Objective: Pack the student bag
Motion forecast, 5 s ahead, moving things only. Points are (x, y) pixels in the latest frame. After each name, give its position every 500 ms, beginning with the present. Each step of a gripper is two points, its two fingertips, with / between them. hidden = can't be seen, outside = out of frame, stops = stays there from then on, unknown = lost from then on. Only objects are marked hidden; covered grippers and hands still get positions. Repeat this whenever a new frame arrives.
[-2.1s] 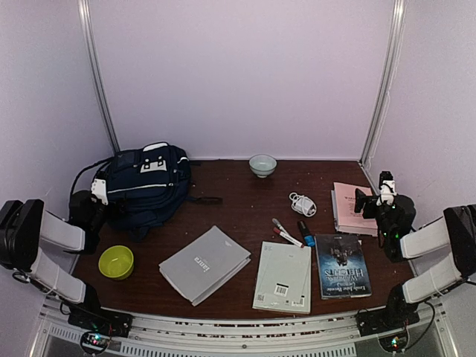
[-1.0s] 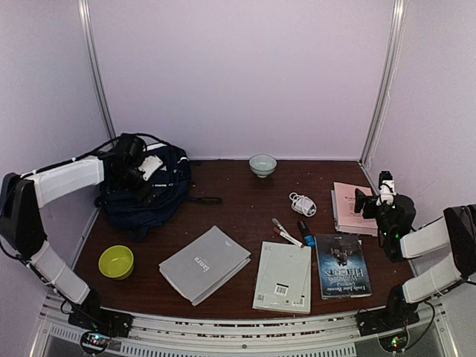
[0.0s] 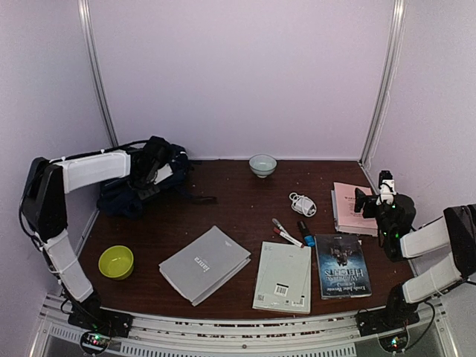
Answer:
navy blue backpack: (143, 180) (182, 189) (219, 230) (222, 241) (222, 241) (222, 241) (222, 241) (222, 241) (234, 237) (252, 230) (260, 218)
grey ianra notebook: (205, 265) (205, 265) (205, 265) (205, 265) (205, 265) (205, 265) (205, 265) (205, 265) (211, 271) (216, 278) (217, 280)
left gripper: (145, 200)/(152, 198) (171, 205)/(176, 203) (199, 259)/(207, 256) (201, 238)/(216, 231) (193, 233)/(204, 226) (186, 240)/(191, 236) (183, 237)/(188, 234) (178, 226)/(182, 223) (190, 234)/(192, 230) (199, 231)/(194, 217) (199, 205)/(191, 183)
right gripper: (356, 212)/(356, 189) (356, 212)/(356, 189) (357, 210)/(358, 187) (320, 199)/(330, 184) (285, 224)/(293, 214) (257, 257)/(259, 251) (252, 255)/(254, 252) (257, 247)/(260, 244) (264, 218)/(266, 214) (268, 179)/(269, 175) (270, 153)/(271, 149)

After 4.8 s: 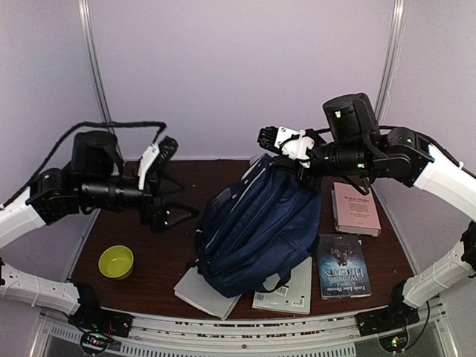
navy blue backpack: (260, 227) (260, 208) (257, 205) (249, 209) (247, 238) (247, 249) (247, 254) (246, 256) (242, 255) (238, 254) (238, 254)
grey ianra notebook: (217, 280) (217, 280) (210, 284) (208, 285) (209, 289) stops
left gripper: (199, 213)/(184, 188) (199, 194)/(200, 177) (208, 201)/(205, 175) (221, 217)/(214, 186) (197, 204)/(186, 163) (203, 200)/(199, 163) (221, 201)/(228, 173) (235, 200)/(246, 183) (237, 196)/(240, 189) stops
right gripper: (271, 165)/(271, 161) (268, 139)/(270, 135) (236, 126)/(237, 121) (221, 145)/(223, 141) (234, 168)/(235, 164) (242, 177)/(243, 173) (247, 182)/(248, 179) (255, 188)/(255, 185) (269, 194)/(270, 191) (276, 193)/(276, 191) (263, 199)/(263, 195)

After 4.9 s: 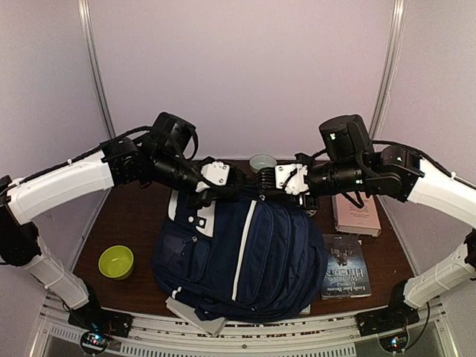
navy blue backpack: (238, 254) (237, 254) (232, 238) (209, 175) (199, 173) (199, 191) (198, 192) (197, 195) (196, 198) stops
left gripper: (236, 197)/(239, 190) (235, 198)/(239, 192) (231, 198)/(233, 192) (232, 187)/(232, 181) (240, 209)/(240, 203) (242, 227)/(242, 221) (236, 228)/(236, 222) (229, 229)/(229, 223) (224, 231)/(223, 225) stops
right gripper: (263, 198)/(263, 194) (263, 203)/(263, 199) (272, 196)/(272, 192) (281, 164)/(286, 151) (261, 178)/(270, 163) (239, 196)/(247, 186) (232, 196)/(237, 191) (229, 201)/(232, 195) (227, 208)/(230, 201) (225, 214)/(227, 207) (224, 218)/(226, 213)

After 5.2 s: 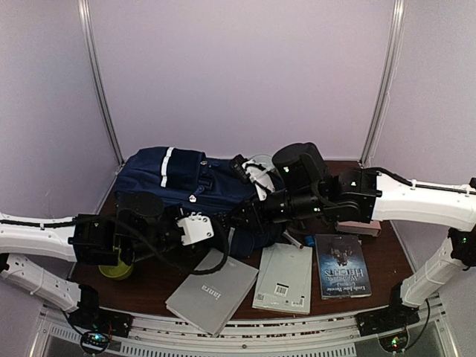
right gripper: (224, 219)/(225, 215) (227, 222)/(228, 218) (235, 226)/(237, 222) (237, 226)/(239, 222) (226, 222)/(227, 219) (222, 221)/(223, 217) (228, 223)/(229, 219) (253, 233)/(255, 229) (250, 227)/(251, 223) (236, 224)/(237, 220) (231, 223)/(232, 219)

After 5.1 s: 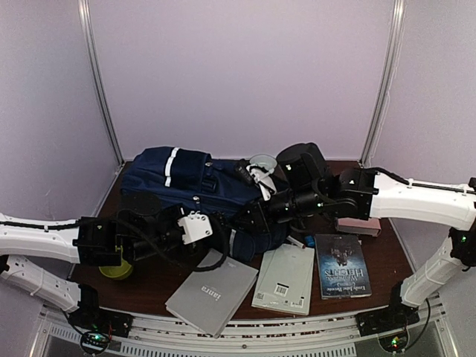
navy blue backpack: (201, 202) (200, 204) (201, 204) (201, 203) (200, 205) (199, 208) (201, 213) (203, 220) (205, 222) stops
left gripper: (222, 233)/(220, 227) (222, 235)/(221, 230) (223, 234)/(221, 229) (223, 234)/(222, 228) (223, 238)/(221, 228) (222, 243)/(221, 229) (215, 238)/(213, 218) (199, 227)/(198, 219) (197, 224)/(197, 217) stops
right gripper: (229, 222)/(231, 219) (235, 227)/(237, 223) (240, 226)/(241, 221) (244, 224)/(246, 220) (250, 224)/(251, 220) (256, 224)/(257, 220) (258, 230)/(260, 226) (260, 239)/(262, 234) (260, 236)/(263, 230) (260, 230)/(263, 222) (253, 238)/(255, 230)

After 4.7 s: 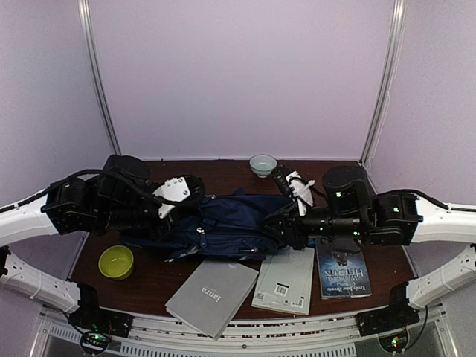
right gripper: (260, 228)/(263, 219) (250, 243)/(252, 235) (239, 258)/(241, 251) (238, 261)/(239, 255) (239, 260)/(241, 253) (241, 258)/(243, 252) (247, 258)/(249, 252) (258, 258)/(260, 254) (261, 256)/(263, 252) (259, 254)/(261, 250) (258, 251)/(259, 247)

